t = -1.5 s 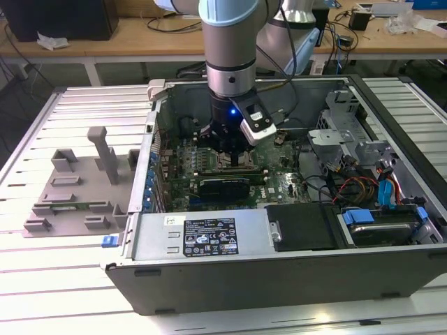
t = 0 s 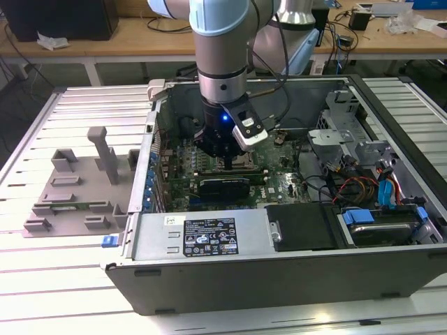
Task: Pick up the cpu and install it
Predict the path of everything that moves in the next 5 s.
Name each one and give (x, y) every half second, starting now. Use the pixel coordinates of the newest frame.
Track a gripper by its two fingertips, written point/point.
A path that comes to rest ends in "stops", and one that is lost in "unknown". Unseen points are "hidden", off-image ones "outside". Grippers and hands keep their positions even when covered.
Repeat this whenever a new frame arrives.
gripper: (229, 168)/(229, 168) (224, 168)/(224, 168) (221, 168)/(221, 168) (221, 167)/(220, 167) (220, 169)/(220, 169) stops

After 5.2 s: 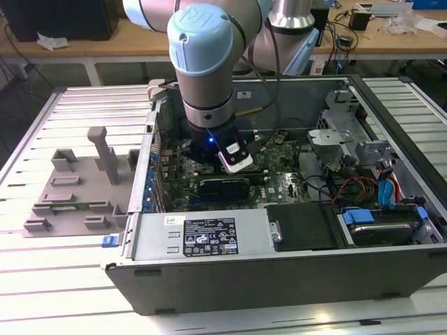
gripper: (218, 170)/(218, 170) (218, 170)/(217, 170) (217, 168)/(217, 168) (217, 159)/(217, 159) (214, 154)/(213, 154) (215, 143)/(215, 143) (223, 143)/(223, 143) (228, 147)/(228, 147) (229, 152)/(229, 152) (227, 158)/(227, 158) (222, 163)/(222, 163)

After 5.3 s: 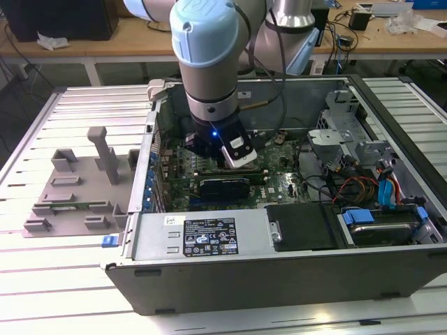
gripper: (222, 165)/(221, 165) (221, 167)/(221, 167) (217, 169)/(217, 169) (217, 168)/(217, 168) (217, 167)/(217, 167) (216, 168)/(216, 168) (216, 166)/(216, 166) (216, 160)/(216, 160) (219, 164)/(219, 164) (229, 165)/(228, 165) (233, 160)/(233, 160)

